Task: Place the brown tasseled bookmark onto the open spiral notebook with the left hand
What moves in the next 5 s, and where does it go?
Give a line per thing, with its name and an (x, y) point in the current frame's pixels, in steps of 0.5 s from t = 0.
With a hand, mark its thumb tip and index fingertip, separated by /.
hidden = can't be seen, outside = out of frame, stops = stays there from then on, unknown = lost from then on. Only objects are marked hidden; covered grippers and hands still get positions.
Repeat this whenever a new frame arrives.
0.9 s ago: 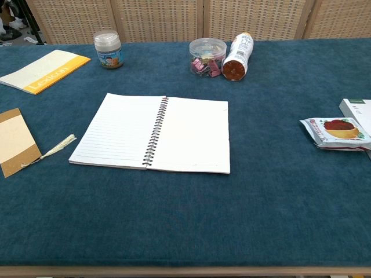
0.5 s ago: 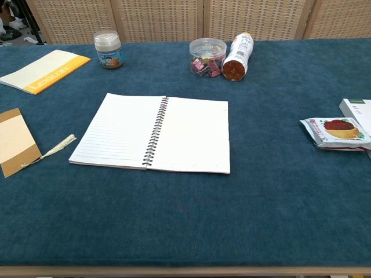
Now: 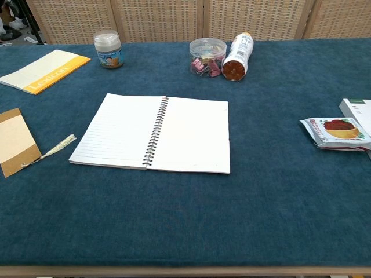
brown tasseled bookmark: (14, 141) (14, 141) (14, 141) (7, 145) (12, 115) (72, 115) (155, 128) (172, 132) (182, 134) (184, 134) (189, 134)
five-fingered robot hand: outside (0, 142)/(28, 115) (0, 145)/(34, 123) (0, 152)/(25, 135) (0, 119)/(34, 99) (52, 118)/(95, 95) (137, 125)/(176, 112) (155, 129)/(192, 120) (165, 133)/(201, 125) (167, 133)/(205, 125) (169, 132)/(211, 122)

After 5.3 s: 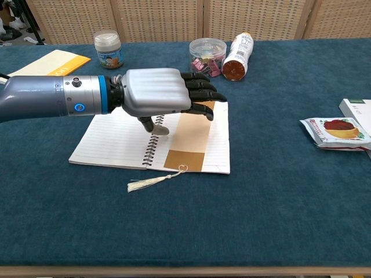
brown tasseled bookmark: (191, 136) (191, 136) (191, 136) (191, 136) (191, 136) (189, 136) (184, 134) (179, 133) (177, 133) stops
five-fingered robot hand: (169, 132)/(211, 120) (179, 144)/(221, 120) (176, 152)/(212, 128) (171, 163)/(214, 127) (168, 168)/(219, 124) (164, 175)/(213, 132) (159, 175)/(206, 132) (155, 174)/(203, 130) (151, 174)/(200, 131) (150, 175)/(199, 131) (147, 174)/(197, 130)

